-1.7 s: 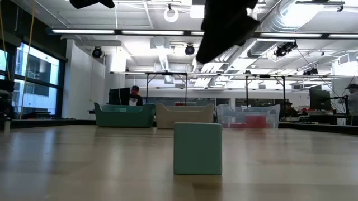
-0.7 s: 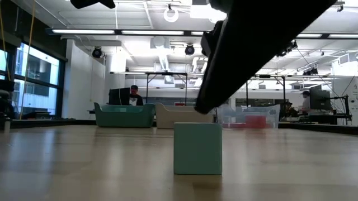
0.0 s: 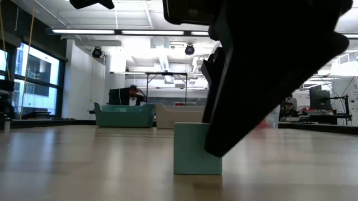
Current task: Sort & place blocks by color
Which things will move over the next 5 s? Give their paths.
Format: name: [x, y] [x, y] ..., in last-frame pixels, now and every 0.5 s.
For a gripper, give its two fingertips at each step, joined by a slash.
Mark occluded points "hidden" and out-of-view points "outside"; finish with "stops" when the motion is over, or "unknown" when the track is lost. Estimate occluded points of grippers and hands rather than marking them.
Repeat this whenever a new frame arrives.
green cube block: [198, 149] [197, 147] [192, 137] [162, 88] [150, 62] [153, 59] [153, 56] [152, 53] [148, 47] [148, 44] [148, 40]
robot's left gripper: outside outside outside [109, 15]/[110, 4] [122, 39]/[126, 34] [124, 52]/[128, 48] [132, 57]/[136, 51] [140, 52]/[144, 45] [142, 49]/[147, 42] [146, 43]/[149, 35] [146, 43]/[150, 35]
robot's right gripper: [210, 148]/[202, 144] [210, 148]/[205, 145] [205, 140]/[202, 140] [165, 78]/[168, 85] [152, 60]/[156, 65] [153, 58]/[157, 61] [154, 58]/[159, 60] [152, 54]/[156, 54] [149, 48]/[152, 48] [147, 45]/[150, 46] [149, 39]/[153, 40]

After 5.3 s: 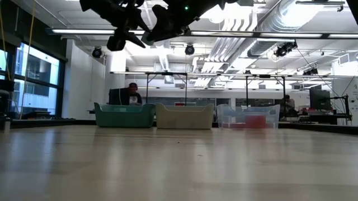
green cube block: [148, 38] [148, 39] [149, 39] [149, 42] [144, 51] [128, 75] [127, 95] [129, 102] [131, 108] hidden hidden
robot's left gripper: [146, 43]/[150, 35] [149, 39]/[150, 37] [151, 36]/[151, 36] [151, 37]/[151, 37] [147, 46]/[147, 46] [130, 74]/[130, 74] [131, 94]/[131, 94] [131, 106]/[131, 106] [132, 106]/[133, 106] [129, 107]/[134, 107] [132, 99]/[137, 98]
robot's right gripper: [148, 38]/[152, 39] [147, 37]/[151, 38] [149, 38]/[153, 39] [147, 35]/[154, 38] [155, 34]/[163, 36] [156, 34]/[165, 36] [156, 35]/[165, 37] [158, 38]/[167, 41] [159, 42]/[167, 44] stops

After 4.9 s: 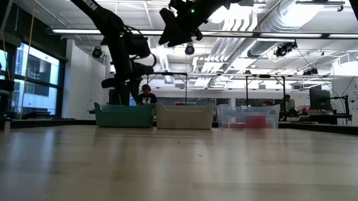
robot's left gripper: [131, 104]/[136, 103] [138, 64]/[141, 61] [132, 19]/[132, 13] [100, 13]/[97, 5] [83, 19]/[78, 11] [90, 46]/[87, 39] [91, 55]/[89, 49] stops
robot's right gripper: [160, 44]/[168, 46] [162, 30]/[169, 34] [163, 24]/[170, 28] [160, 13]/[168, 19] [160, 13]/[168, 20] [174, 3]/[181, 11] outside outside/[259, 4] [280, 5]/[277, 18] [278, 31]/[276, 43] [276, 43]/[273, 55]

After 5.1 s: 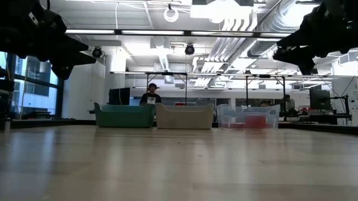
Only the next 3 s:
robot's right gripper: [276, 46]/[272, 58] [275, 60]/[272, 72] [272, 70]/[271, 82] stops

